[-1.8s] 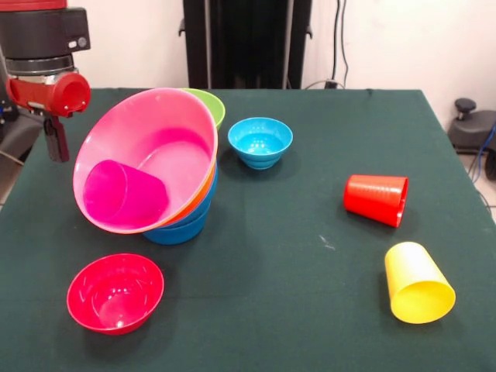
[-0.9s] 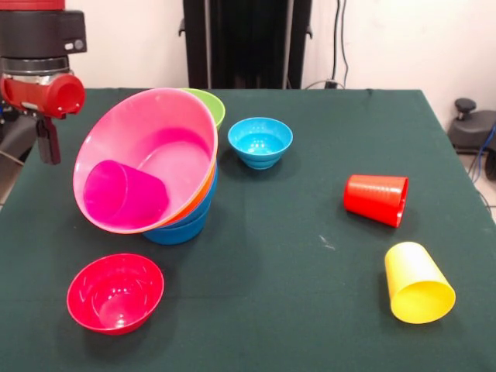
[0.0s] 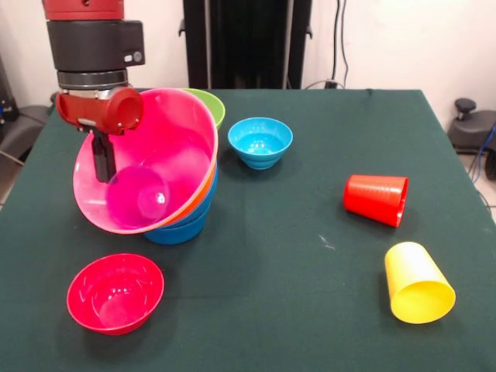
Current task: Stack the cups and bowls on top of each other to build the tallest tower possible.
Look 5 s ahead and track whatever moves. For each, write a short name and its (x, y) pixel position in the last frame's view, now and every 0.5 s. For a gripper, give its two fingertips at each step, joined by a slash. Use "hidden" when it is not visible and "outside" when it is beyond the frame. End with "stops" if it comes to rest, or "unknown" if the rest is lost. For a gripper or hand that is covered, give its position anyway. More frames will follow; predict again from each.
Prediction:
magenta cup: (138, 198) (145, 197) (133, 195) stops
gripper: (110, 182)/(110, 182) (111, 179)/(111, 179) (107, 158)/(107, 158) (127, 134)/(127, 134) (129, 150)/(129, 150) (101, 221)/(101, 221) (92, 225)/(92, 225) (81, 179)/(81, 179) (72, 126)/(72, 126) (104, 128)/(104, 128) (105, 135)/(105, 135)

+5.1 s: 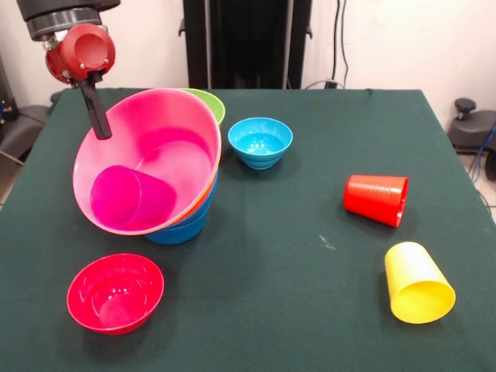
magenta cup: (132, 198) (127, 196) (130, 197) (130, 197) (130, 189) (134, 176) (141, 173) (135, 165) (124, 159) stops
gripper: (106, 140)/(106, 140) (114, 160)/(114, 160) (114, 185)/(114, 185) (134, 214)/(134, 214) (148, 200)/(148, 200) (162, 135)/(162, 135) (165, 98)/(165, 98) (162, 105)/(162, 105) (159, 108)/(159, 108) (167, 135)/(167, 135) (208, 156)/(208, 156)

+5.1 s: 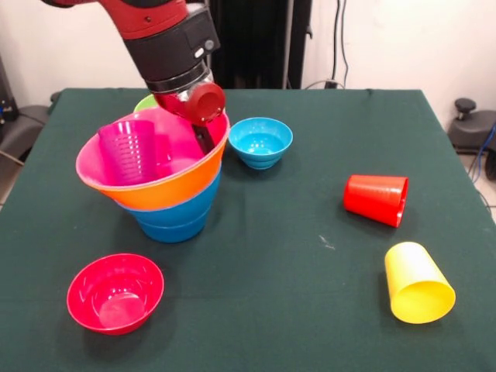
magenta cup: (128, 157) (140, 150) (175, 149) (160, 148) (153, 153) (158, 154) stops
gripper: (210, 157)/(210, 157) (218, 163)/(218, 163) (217, 163)/(217, 163) (216, 165)/(216, 165) (183, 144)/(183, 144) (104, 94)/(104, 94) (32, 69)/(32, 69) outside (7, 75)/(7, 75) (68, 79)/(68, 79) (85, 90)/(85, 90)

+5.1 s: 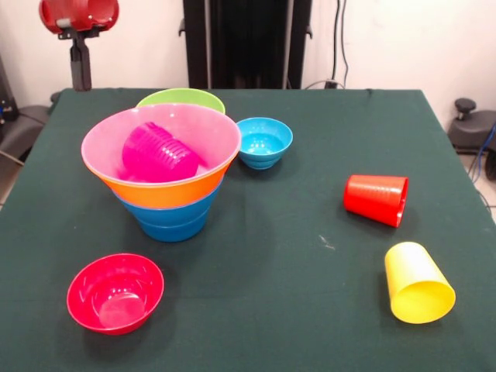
magenta cup: (159, 153) (159, 153) (159, 153) (159, 153) (159, 153) (159, 153) (161, 153) (170, 152) (177, 151) stops
gripper: (85, 91)/(85, 91) (102, 100)/(102, 100) (112, 103)/(112, 103) (109, 100)/(108, 100) (117, 97)/(104, 98) (123, 108)/(111, 111) (148, 128)/(137, 132) (170, 151)/(160, 155) (176, 151)/(166, 156) (155, 112)/(145, 117) (120, 81)/(111, 87)

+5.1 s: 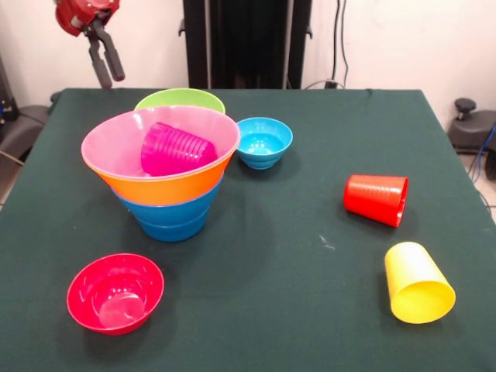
magenta cup: (177, 151) (177, 151) (177, 151) (173, 152) (163, 152) (158, 153) stops
gripper: (119, 81)/(110, 86) (137, 84)/(127, 90) (188, 101)/(177, 108) (223, 128)/(209, 134) (201, 136)/(185, 139) (169, 108)/(152, 109) (141, 88)/(124, 89) (67, 150)/(45, 146) (3, 188)/outside (9, 214)/outside (57, 226)/(36, 218)

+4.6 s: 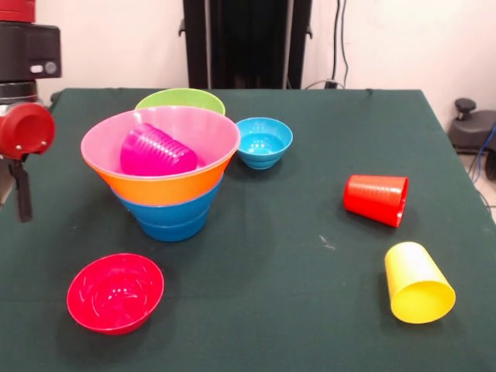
gripper: (24, 220)/(2, 211) (65, 227)/(44, 220) (85, 246)/(65, 238) (102, 290)/(85, 279) (122, 298)/(106, 287) (117, 302)/(101, 291) (117, 300)/(102, 288) (95, 266)/(81, 255) (51, 246)/(39, 236) (62, 247)/(51, 239) (102, 250)/(91, 243)

